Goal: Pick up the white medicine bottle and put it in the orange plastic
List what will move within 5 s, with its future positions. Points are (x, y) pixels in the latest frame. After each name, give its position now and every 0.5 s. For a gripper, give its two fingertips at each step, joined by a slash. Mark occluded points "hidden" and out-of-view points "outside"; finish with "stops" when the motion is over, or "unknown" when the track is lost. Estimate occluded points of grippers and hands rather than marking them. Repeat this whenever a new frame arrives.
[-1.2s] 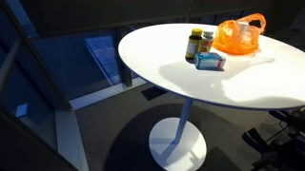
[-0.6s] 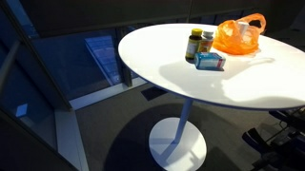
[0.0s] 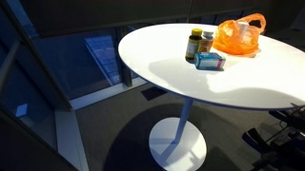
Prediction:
black robot gripper: outside outside outside outside (233, 8)/(254, 6) (221, 16)/(242, 15) (208, 23)/(228, 22) (201, 26)/(220, 26) (198, 30)/(215, 30) (200, 32)/(213, 33) (203, 29)/(212, 28)

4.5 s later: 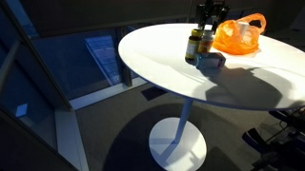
white medicine bottle with orange label: (206, 42) (206, 37) (218, 22) (230, 5) (240, 4) (244, 14) (243, 23) (241, 29) (240, 35) stops
black robot gripper: (200, 32)/(213, 33) (203, 28)/(212, 28) outside outside outside (244, 10)/(255, 10) (242, 14)/(253, 15) (239, 20)/(250, 21) (235, 23)/(249, 23) (235, 10)/(253, 10) outside

